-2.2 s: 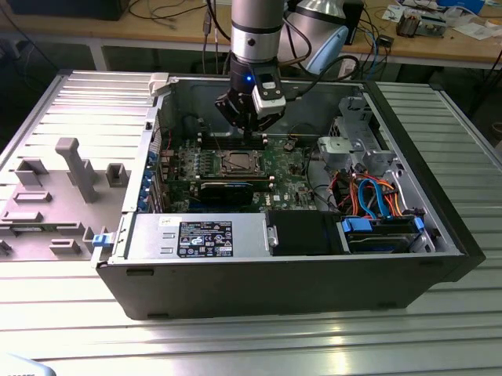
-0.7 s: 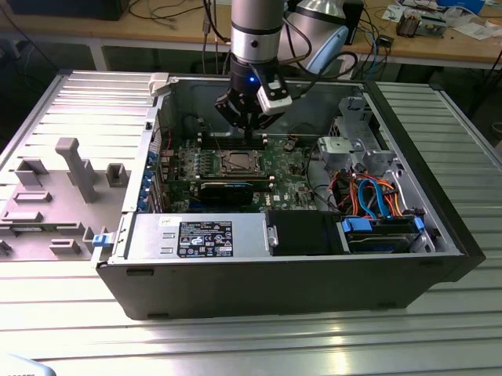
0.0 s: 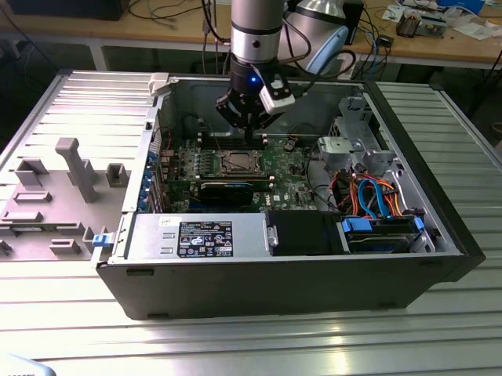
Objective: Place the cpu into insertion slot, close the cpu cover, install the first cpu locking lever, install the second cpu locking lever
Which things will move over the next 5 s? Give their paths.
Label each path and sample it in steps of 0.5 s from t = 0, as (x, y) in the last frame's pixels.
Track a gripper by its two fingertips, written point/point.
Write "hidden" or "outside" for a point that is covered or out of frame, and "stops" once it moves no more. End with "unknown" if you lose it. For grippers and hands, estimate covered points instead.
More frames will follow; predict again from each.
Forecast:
gripper: (248, 143)/(248, 143) (248, 143)/(248, 143) (248, 143)/(248, 143) (248, 143)/(248, 143) (248, 143)/(247, 143) (244, 143)/(244, 143) (242, 143)/(242, 143) (240, 143)/(240, 143) (239, 143)/(239, 143) (237, 143)/(237, 143) (230, 143)/(229, 143)

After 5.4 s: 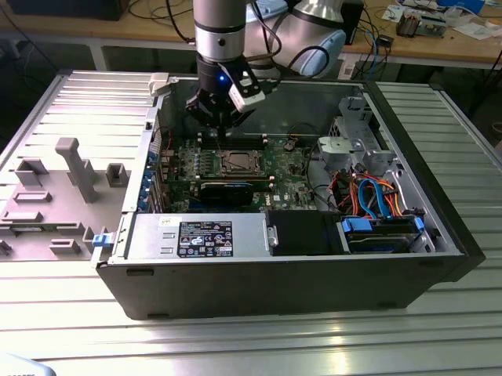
metal cpu locking lever: (215, 138) (215, 138) (215, 138) (215, 138) (215, 138) (216, 138) (217, 138) (219, 137) (223, 138) (229, 140) (235, 143)
gripper: (221, 143)/(221, 143) (213, 142)/(213, 142) (205, 138)/(205, 138) (204, 134)/(204, 134) (205, 133)/(205, 133) (208, 133)/(208, 133) (210, 133)/(210, 133) (213, 133)/(213, 133) (217, 133)/(217, 133) (221, 133)/(221, 133) (223, 133)/(223, 133)

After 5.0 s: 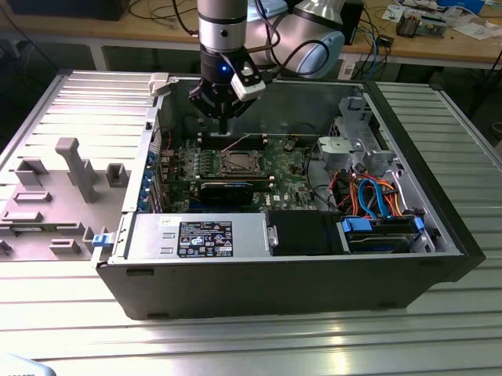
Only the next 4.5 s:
gripper: (223, 133)/(223, 133) (223, 133)/(223, 133) (224, 135)/(224, 135) (227, 137)/(227, 137) (229, 139)/(229, 139) (230, 140)/(230, 140) (230, 141)/(230, 141) stops

